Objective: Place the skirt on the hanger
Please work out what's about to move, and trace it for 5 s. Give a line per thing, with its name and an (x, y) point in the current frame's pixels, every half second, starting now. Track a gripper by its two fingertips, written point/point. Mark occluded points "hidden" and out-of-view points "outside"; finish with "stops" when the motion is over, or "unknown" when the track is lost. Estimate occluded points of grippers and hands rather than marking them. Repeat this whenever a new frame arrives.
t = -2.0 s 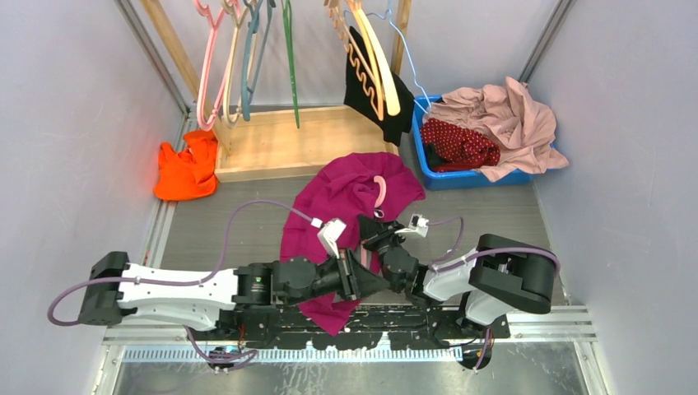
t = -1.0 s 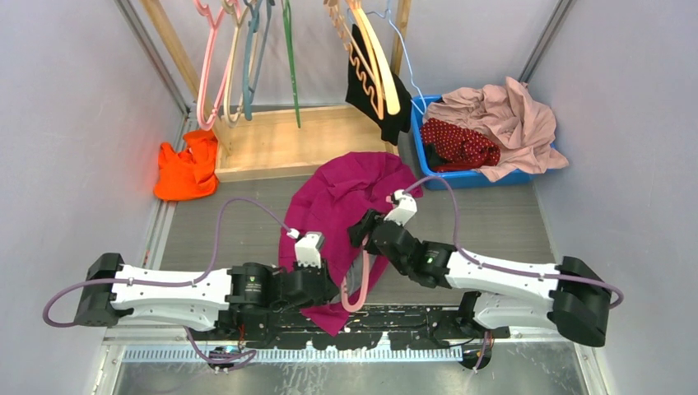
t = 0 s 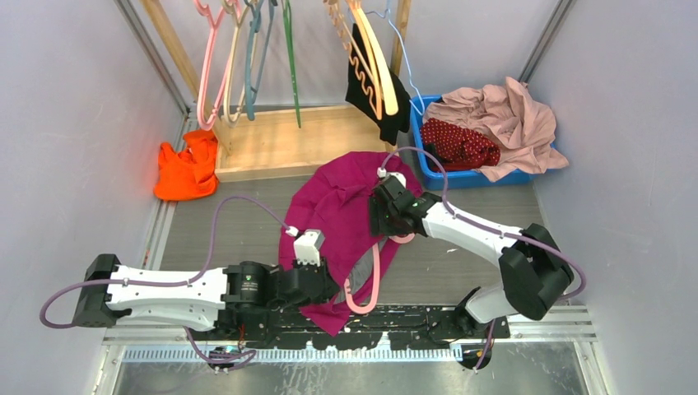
robot's left gripper: (335, 286)/(338, 286) (333, 284)/(337, 285) (334, 286)/(337, 287) (337, 290)/(340, 290) (339, 294)/(342, 294) (339, 294)/(341, 294) (338, 293)/(341, 294) (328, 299)/(331, 300) (323, 303)/(329, 304) (337, 294)/(346, 296) (360, 270)/(375, 275)
robot's right gripper: (373, 232)/(393, 230) (365, 237)/(387, 232) (380, 235)/(380, 235) (399, 245)/(400, 244) (386, 249)/(401, 247) (372, 247)/(388, 244) (372, 245)/(389, 241) (373, 241)/(380, 240) (387, 230)/(392, 230) (393, 236)/(414, 239) (416, 237)/(435, 244)

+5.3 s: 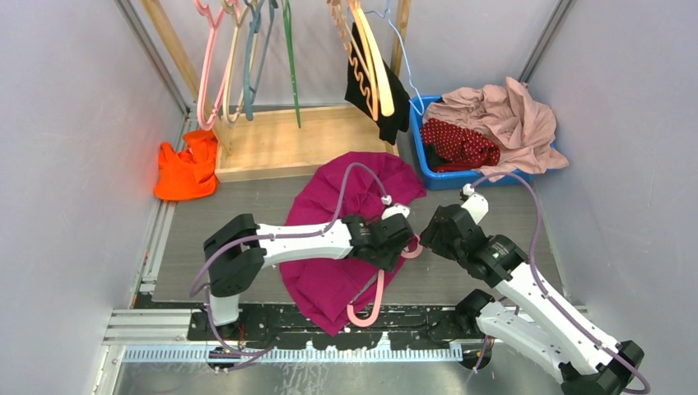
pink plastic hanger: (373, 255) (371, 255) (371, 254) (371, 254) (370, 254) (368, 251) (365, 247) (361, 240) (358, 234) (356, 227) (354, 220)
robot's left gripper: (376, 259)/(391, 265) (372, 257)/(385, 262) (370, 256)/(382, 261) (370, 257)/(381, 261) (369, 259)/(380, 263) (360, 264)/(371, 267) (355, 267)/(367, 270) (353, 266)/(365, 269) (352, 265)/(363, 268) (346, 269)/(357, 272) (343, 270)/(355, 273)
robot's right gripper: (423, 236)/(440, 244) (416, 254)/(429, 260) (409, 255)/(424, 263) (407, 245)/(420, 254) (413, 244)/(419, 250) (412, 243)/(414, 245) (406, 238)/(410, 240) (394, 228)/(398, 230) (383, 222)/(387, 224) (377, 212)/(383, 215) (378, 203)/(384, 206)

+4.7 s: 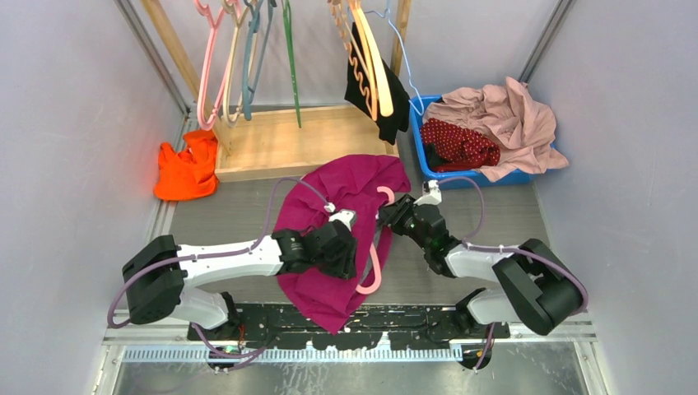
pink plastic hanger: (356, 225) (352, 217) (346, 212) (345, 209) (359, 223) (371, 236) (369, 239) stops
robot's left gripper: (343, 270)/(355, 273) (343, 270)/(354, 273) (342, 269)/(354, 272) (341, 267)/(353, 270) (333, 267)/(344, 270) (327, 269)/(339, 272) (352, 260)/(363, 263) (385, 245)/(396, 247) (385, 242)/(396, 240) (386, 240)/(402, 235) (392, 230)/(393, 230)
robot's right gripper: (377, 210)/(383, 213) (378, 196)/(384, 199) (367, 183)/(373, 187) (367, 179)/(368, 180) (385, 196)/(385, 197) (407, 204)/(408, 204) (400, 210)/(401, 210) (404, 212)/(405, 212) stops

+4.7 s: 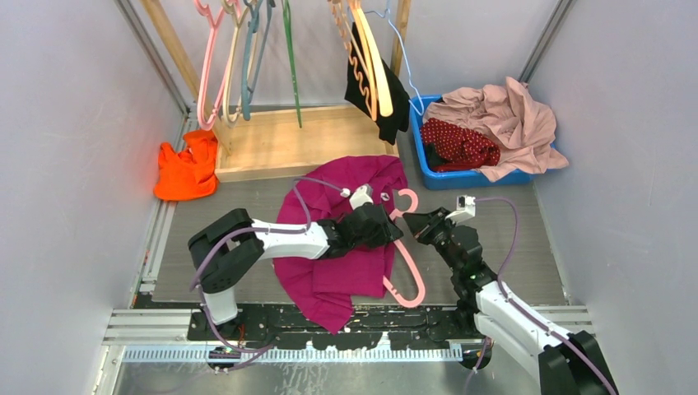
pink plastic hanger: (372, 243) (373, 239) (374, 237) (370, 233) (367, 229) stops
robot's left gripper: (392, 236)/(401, 233) (391, 232)/(393, 231) (394, 237)/(396, 236) (386, 238)/(391, 237) (349, 264)/(359, 265) (334, 287)/(348, 291) (324, 284)/(349, 294) (321, 269)/(352, 282) (328, 277)/(347, 285) (337, 276)/(339, 277) (330, 279)/(338, 286)
robot's right gripper: (405, 215)/(406, 215) (402, 219)/(406, 220) (395, 215)/(400, 217) (390, 212)/(391, 212) (387, 204)/(388, 204) (387, 204)/(387, 204) (385, 203)/(385, 203) stops

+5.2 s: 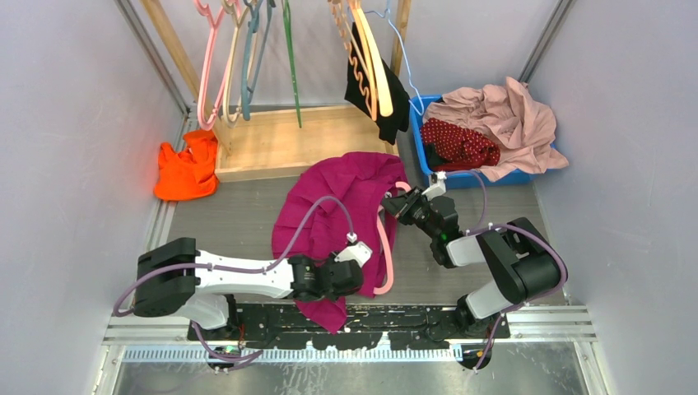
magenta skirt: (337, 234) (337, 234) (337, 234) (337, 235) (342, 238) (349, 243) (355, 247) stops
pink plastic hanger: (365, 224) (365, 224) (365, 223) (361, 214) (363, 210) (366, 209) (370, 209) (375, 210) (379, 210) (377, 209) (374, 209)
robot's left gripper: (332, 278)/(339, 285) (328, 276)/(346, 294) (337, 283)/(337, 283) (356, 295)/(356, 295) (374, 299)/(374, 299) (385, 299)/(385, 299) (394, 289)/(394, 289) (397, 257)/(397, 257) (399, 258)/(400, 258) (397, 256)/(397, 256) (407, 253)/(407, 253)
robot's right gripper: (382, 200)/(383, 200) (382, 199)/(383, 200) (382, 199)/(383, 199) (379, 187)/(380, 187) (379, 181)/(381, 182) (384, 180)/(385, 180) (388, 179)/(389, 179) (392, 178)/(393, 178) (395, 182)/(396, 183) (389, 181)/(390, 182) (384, 182)/(385, 182)

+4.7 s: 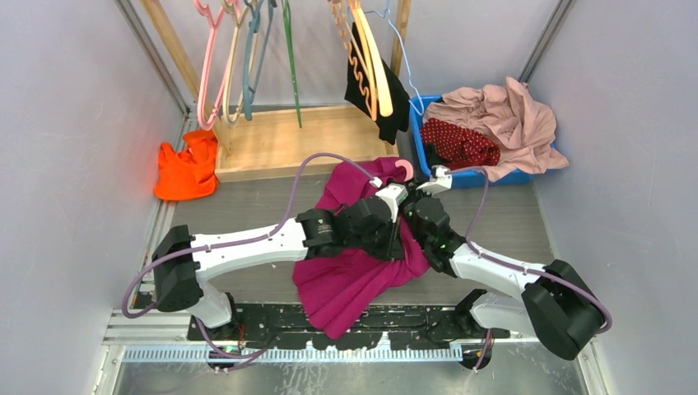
magenta skirt: (359, 243) (360, 248) (361, 253) (354, 241) (346, 228) (347, 230) (349, 238) (347, 242) (340, 257) (343, 262) (349, 264)
pink plastic hanger: (374, 207) (374, 211) (373, 215) (375, 210) (376, 204) (375, 195) (374, 198) (369, 205) (356, 217) stops
robot's left gripper: (404, 253)/(404, 253) (415, 253)/(415, 253) (409, 246)/(409, 246) (384, 223)/(384, 223) (355, 205)/(355, 205) (342, 228)/(342, 228) (369, 237)/(369, 237) (376, 237)/(377, 237) (363, 235)/(363, 235) (365, 234)/(365, 234) (360, 203)/(361, 204)
robot's right gripper: (385, 181)/(387, 182) (380, 184)/(381, 184) (381, 189)/(382, 189) (392, 185)/(393, 186) (387, 180)/(388, 181) (376, 169)/(377, 170) (372, 170)/(374, 171) (371, 178)/(373, 179) (361, 194)/(363, 194) (357, 201)/(359, 201) (358, 183)/(360, 183)

